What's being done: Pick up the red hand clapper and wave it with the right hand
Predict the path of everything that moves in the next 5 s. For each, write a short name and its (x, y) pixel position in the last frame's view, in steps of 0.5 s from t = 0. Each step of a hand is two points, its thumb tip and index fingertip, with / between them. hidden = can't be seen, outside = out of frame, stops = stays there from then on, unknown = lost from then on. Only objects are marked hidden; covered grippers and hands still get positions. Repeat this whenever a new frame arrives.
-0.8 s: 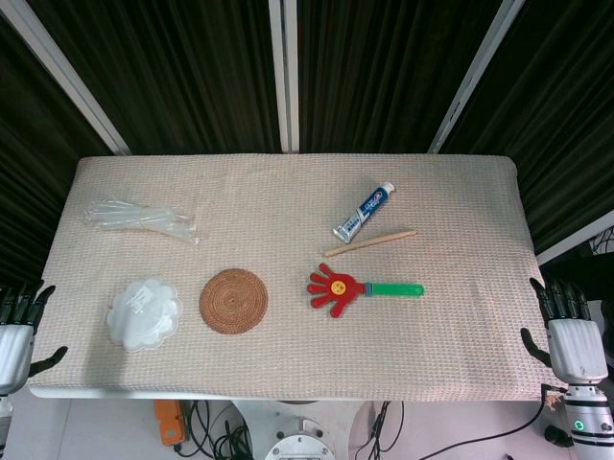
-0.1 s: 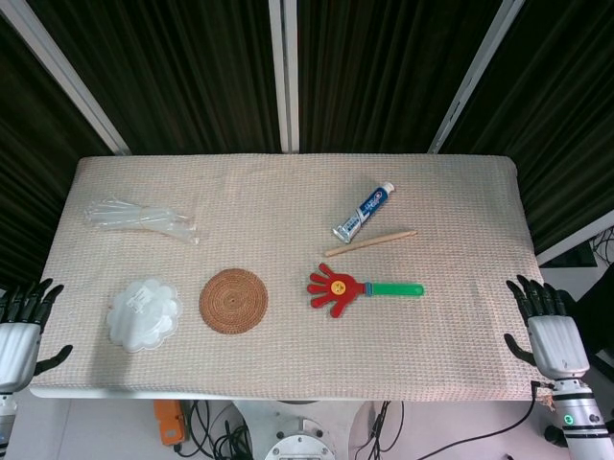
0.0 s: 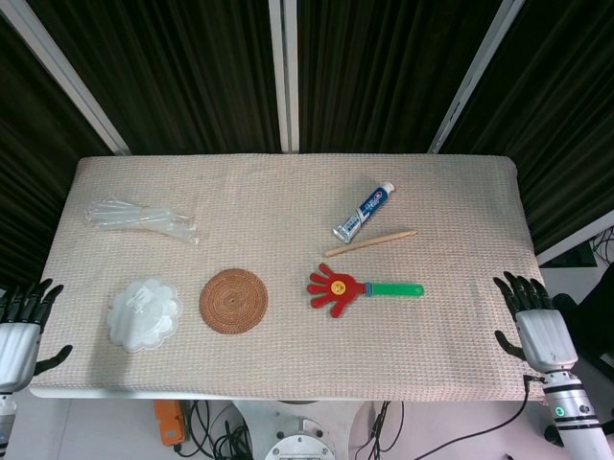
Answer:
red hand clapper with green handle: (361, 289) (361, 289) (361, 289) (361, 289) (361, 289) (360, 287) (356, 284) (352, 278) (351, 272) (356, 280) (359, 282)
left robot hand: (71, 347)/(63, 286) (72, 346)/(64, 285) (63, 349)/(54, 287) (60, 350)/(50, 288) (61, 353)/(51, 292) (61, 353)/(51, 293) (62, 351)/(51, 292) (61, 349)/(49, 290) stops
right robot hand: (497, 332)/(494, 278) (425, 310)/(407, 260) (379, 302)/(365, 262) (373, 299)/(362, 264) (367, 299)/(361, 275) (366, 295)/(361, 276) (361, 290)/(356, 274) (354, 285)/(351, 269) (353, 280)/(350, 264) (360, 285)/(355, 269) (364, 285)/(359, 269)

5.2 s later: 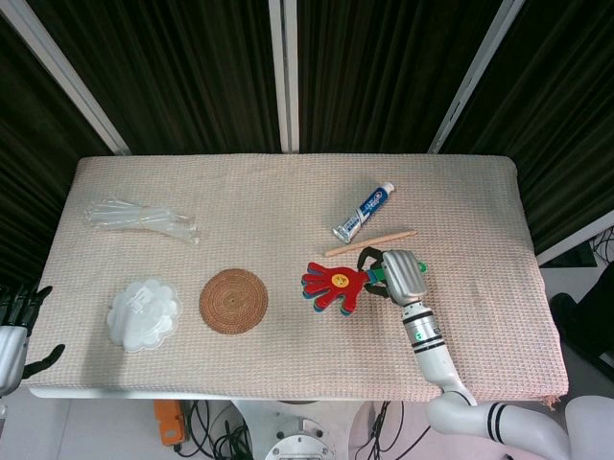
red hand clapper with green handle: (360, 281) (392, 239) (386, 250) (386, 253) (413, 226) (390, 252) (387, 259) (405, 234) (399, 248) (389, 261) (375, 276)
right robot hand: (366, 285)/(360, 268) (378, 242)/(382, 226) (386, 253)/(379, 233) (385, 258)/(379, 238) (392, 233)/(396, 221) (390, 259)/(383, 237) (386, 264)/(379, 245) (393, 240)/(396, 223) (395, 254)/(391, 236) (387, 267)/(382, 249) (374, 284)/(368, 266)

